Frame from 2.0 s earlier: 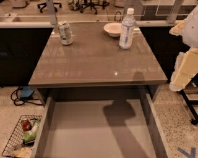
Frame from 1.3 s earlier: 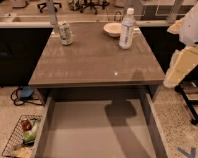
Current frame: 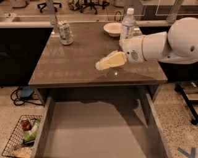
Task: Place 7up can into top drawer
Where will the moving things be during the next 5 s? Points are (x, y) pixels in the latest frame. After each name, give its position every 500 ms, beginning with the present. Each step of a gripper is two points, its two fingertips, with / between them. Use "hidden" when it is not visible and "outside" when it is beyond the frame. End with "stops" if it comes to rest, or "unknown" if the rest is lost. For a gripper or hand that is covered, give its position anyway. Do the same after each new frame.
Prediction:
robot gripper: (97, 66)/(121, 41) (89, 59)/(115, 34) (86, 53)/(113, 30) (80, 41)/(104, 24) (72, 31)/(100, 15) (65, 27)/(92, 13) (59, 26)/(86, 13) (56, 28)/(82, 17) (55, 30)/(79, 20) (56, 29)/(76, 21) (58, 28)/(72, 22)

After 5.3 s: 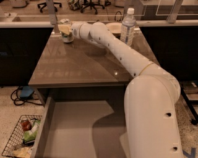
green and white 7up can: (66, 31) (65, 31) (63, 30) (65, 27) (67, 25) (69, 24) (71, 30) (78, 42) (81, 51) (82, 58) (85, 71)
robot gripper: (59, 27)/(70, 23) (57, 27)/(68, 22) (55, 27)/(67, 21) (56, 24)/(69, 17) (57, 21)/(71, 13) (57, 20)/(72, 11) (58, 27)/(74, 16) (67, 39)/(83, 27) (70, 48)/(86, 36) (72, 57)/(87, 44) (75, 70)/(89, 56)

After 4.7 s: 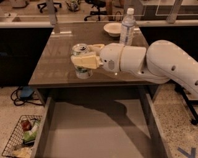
green and white 7up can: (82, 61) (87, 81) (88, 99) (85, 109) (78, 114) (73, 118) (74, 122) (73, 124) (69, 126) stops
robot gripper: (72, 59)/(88, 47) (77, 81)/(91, 66) (79, 101)/(90, 84) (76, 112)/(86, 95) (69, 118)/(79, 101) (65, 123)/(74, 106) (66, 127)/(75, 110) (64, 129)/(74, 111) (62, 131)/(71, 113) stops

